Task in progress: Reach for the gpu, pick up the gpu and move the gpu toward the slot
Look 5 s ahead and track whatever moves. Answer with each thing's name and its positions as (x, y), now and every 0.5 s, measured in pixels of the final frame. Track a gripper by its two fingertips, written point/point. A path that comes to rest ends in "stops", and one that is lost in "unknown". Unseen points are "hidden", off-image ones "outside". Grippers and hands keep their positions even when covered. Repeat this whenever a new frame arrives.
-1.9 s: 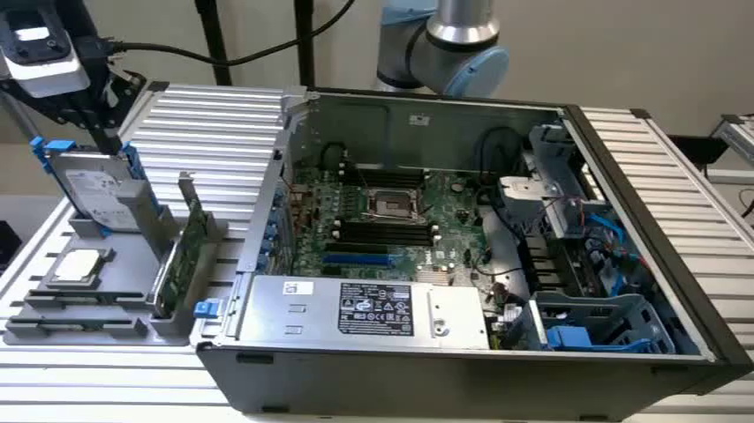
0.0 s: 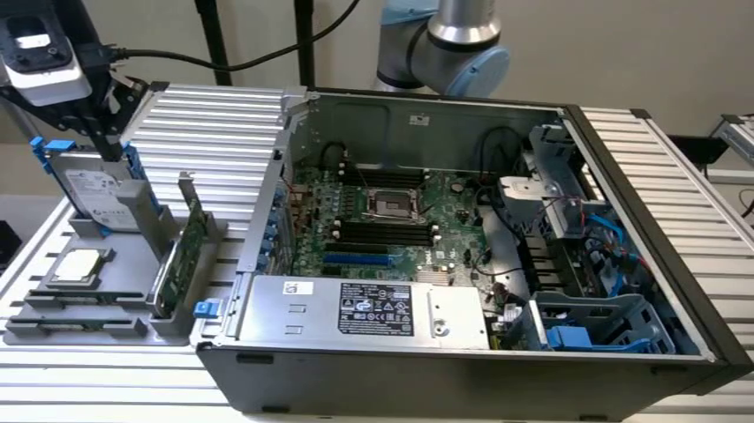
black two-finger gripper: (110, 160)/(119, 159) (117, 170)/(127, 169) (125, 180)/(134, 179) (129, 191)/(139, 190) (134, 202)/(144, 201) (138, 212)/(147, 211) (139, 217)/(149, 215) (139, 217)/(150, 216) (135, 217)/(154, 216) (130, 217)/(159, 215) (126, 216)/(163, 215)

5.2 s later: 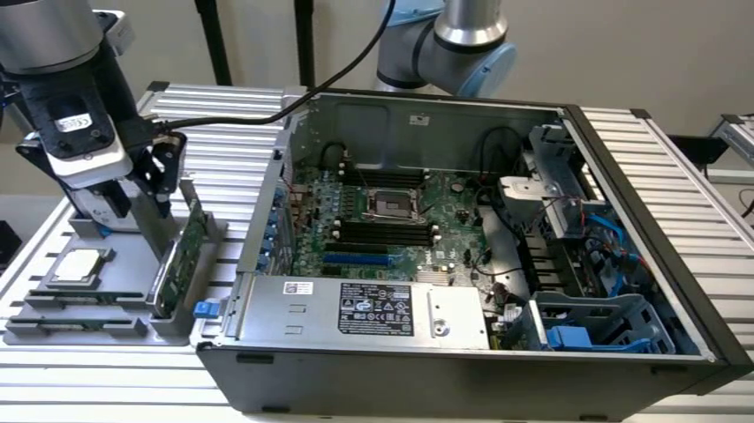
black two-finger gripper: (124, 216)/(165, 215) (126, 222)/(167, 220) (129, 228)/(170, 225) (133, 232)/(173, 230) (136, 237)/(176, 235) (140, 242)/(179, 239) (143, 246)/(182, 244) (146, 251)/(184, 248) (150, 255)/(187, 253) stops

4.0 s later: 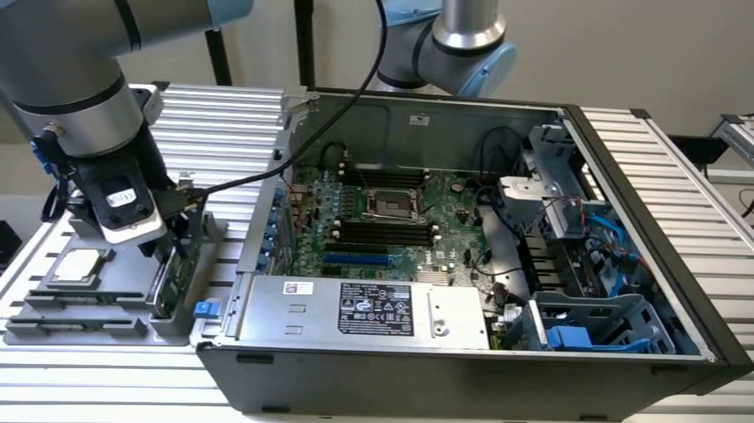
black two-finger gripper: (150, 255)/(187, 253) (151, 256)/(188, 254) (152, 258)/(190, 256) (153, 259)/(191, 257) (154, 261)/(192, 258) (154, 261)/(192, 258) (154, 261)/(192, 258) (155, 261)/(191, 259) (160, 261)/(188, 259) (164, 261)/(185, 259) (167, 261)/(182, 260)

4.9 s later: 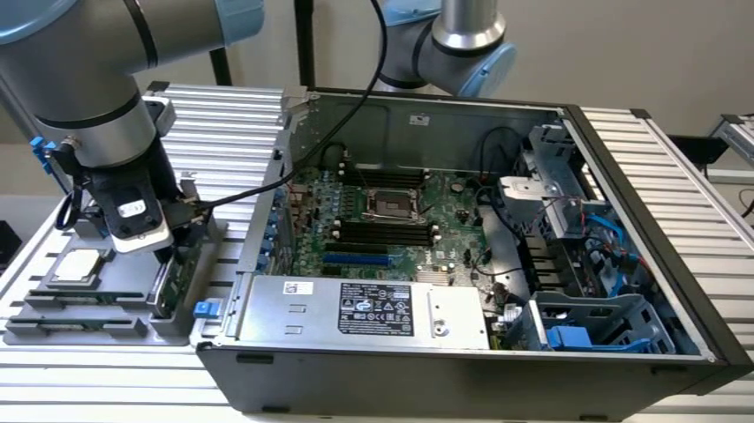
green graphics card: (180, 255) (179, 255) (177, 255) (176, 255) (174, 255) (171, 247) (167, 240) (167, 229) (169, 219) (172, 207) (180, 194)
black two-finger gripper: (167, 261)/(183, 260) (166, 260)/(181, 259) (165, 259)/(180, 258) (164, 258)/(178, 258) (163, 257)/(177, 257) (160, 248)/(174, 248) (158, 239)/(172, 239) (159, 226)/(173, 226) (160, 213)/(175, 212) (163, 198)/(178, 197) (170, 182)/(186, 181)

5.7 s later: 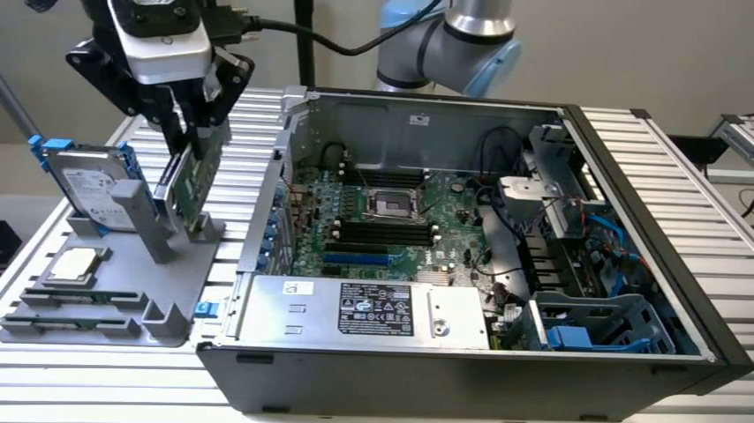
green graphics card: (193, 176) (215, 174) (236, 171) (257, 168) (279, 166) (304, 165) (331, 165) (355, 166) (375, 168) (395, 170) (406, 172)
black two-finger gripper: (181, 160)/(199, 159) (204, 156)/(223, 155) (227, 151)/(247, 151) (251, 147)/(271, 147) (274, 143)/(294, 144) (299, 143)/(319, 144) (325, 146)/(345, 148) (348, 149)/(368, 152) (368, 152)/(388, 154) (388, 155)/(408, 157) (399, 156)/(419, 159)

